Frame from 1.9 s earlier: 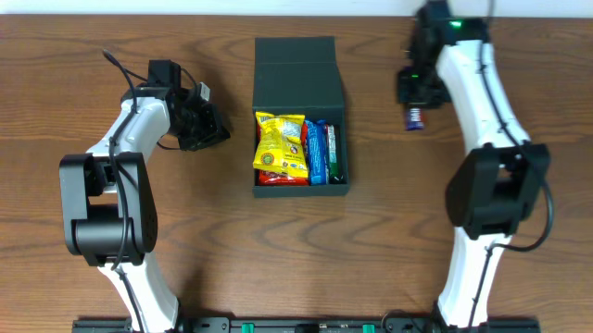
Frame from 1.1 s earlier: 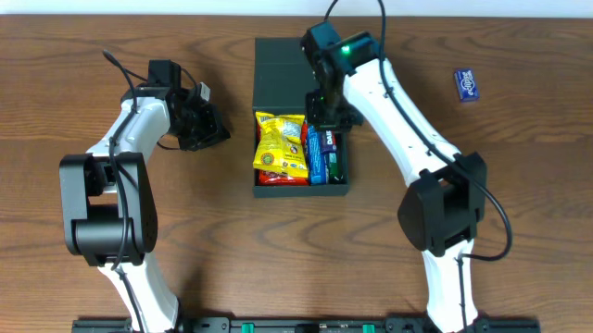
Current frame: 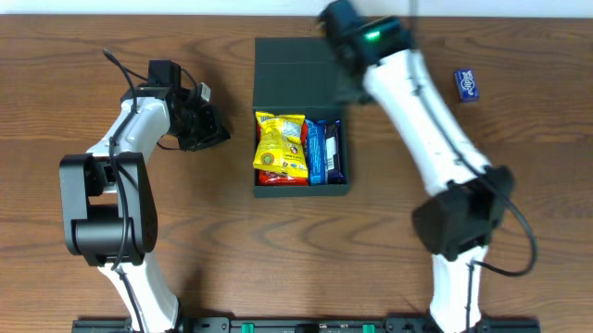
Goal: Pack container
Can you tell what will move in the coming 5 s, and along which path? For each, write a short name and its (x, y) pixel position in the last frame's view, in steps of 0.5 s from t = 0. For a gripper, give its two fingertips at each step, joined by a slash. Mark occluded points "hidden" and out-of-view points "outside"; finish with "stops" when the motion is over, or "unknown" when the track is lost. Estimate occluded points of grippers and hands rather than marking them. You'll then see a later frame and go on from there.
blue Eclipse gum pack: (466, 84) (466, 84) (466, 84) (466, 84) (466, 84) (466, 84) (465, 85) (463, 85) (446, 71) (389, 79) (335, 109)
robot's right gripper: (349, 96)/(380, 95) (489, 52)/(530, 54) (459, 65)/(497, 62) (457, 65)/(494, 62) (448, 82)/(484, 80) (451, 82)/(479, 81) (451, 82)/(471, 83) (452, 84)/(467, 85) (437, 77)/(450, 78) (377, 63)/(393, 64) (310, 114)/(326, 112)

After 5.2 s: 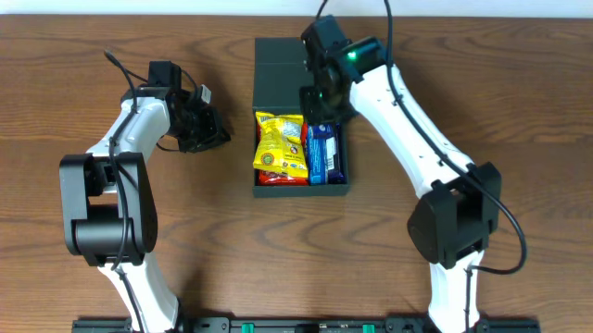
dark purple chocolate bar: (334, 152) (335, 152) (337, 152) (337, 152) (337, 152) (336, 151) (333, 145) stops
blue Eclipse gum pack: (321, 123) (324, 133) (328, 142) (330, 146) (330, 146) (329, 145) (325, 141) stops
dark green box with hinged lid: (299, 117) (300, 117) (301, 117) (301, 117) (301, 117) (299, 117) (291, 117) stops
robot's left gripper: (225, 139)/(229, 137) (225, 139)/(229, 137) (225, 139)/(229, 137) (236, 113)/(237, 113) (242, 102)/(243, 102) (238, 102)/(239, 102) (235, 104)/(235, 103) (228, 110)/(229, 109) (238, 103)/(238, 102) stops
robot's right gripper: (308, 121)/(324, 120) (319, 146)/(334, 146) (313, 124)/(344, 124) (393, 62)/(393, 62) (359, 99)/(359, 99) (338, 98)/(338, 98) (326, 86)/(326, 86) (318, 80)/(318, 80) (320, 86)/(320, 86) (335, 94)/(335, 94) (333, 94)/(333, 94)

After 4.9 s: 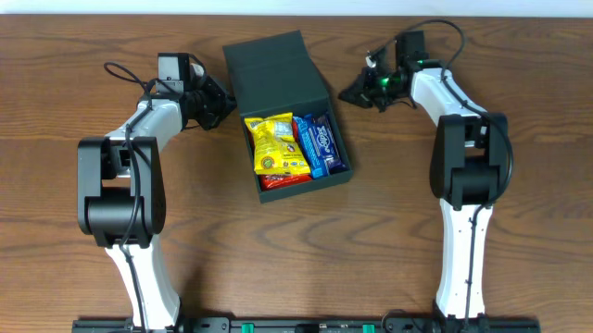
dark green box with hinged lid: (287, 117) (287, 117) (288, 101) (296, 137) (297, 150) stops
robot's left gripper: (238, 99)/(239, 99) (238, 99)/(239, 98) (243, 81)/(243, 80) (257, 56)/(258, 56) (283, 65)/(283, 65) (253, 65)/(253, 64) (256, 40)/(257, 40) (291, 101)/(291, 101) (298, 142)/(299, 142) (298, 148)/(299, 148) (288, 108)/(289, 108)
robot's right gripper: (340, 96)/(340, 96) (314, 90)/(314, 90) (311, 68)/(311, 68) (317, 58)/(317, 58) (322, 56)/(322, 56) (338, 39)/(338, 39) (399, 18)/(399, 18) (456, 71)/(456, 71) (370, 187)/(370, 187) (329, 184)/(329, 184) (352, 150)/(352, 150)

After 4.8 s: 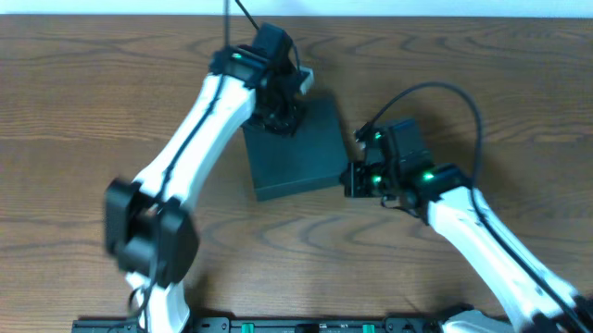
robot's left gripper: (298, 131)/(299, 131) (244, 122)/(245, 123) (113, 211)/(179, 215) (81, 240)/(150, 237) (89, 226)/(148, 212) (132, 223)/(178, 210) (136, 219)/(181, 206) stops
robot's right gripper: (340, 182)/(340, 182) (370, 145)/(412, 135) (373, 169)/(424, 160) (375, 184)/(426, 175) (376, 184)/(426, 175) (376, 184)/(426, 175) (376, 184)/(426, 175) (376, 184)/(426, 175) (389, 198)/(440, 187) (414, 203)/(462, 202) (398, 214)/(442, 210)

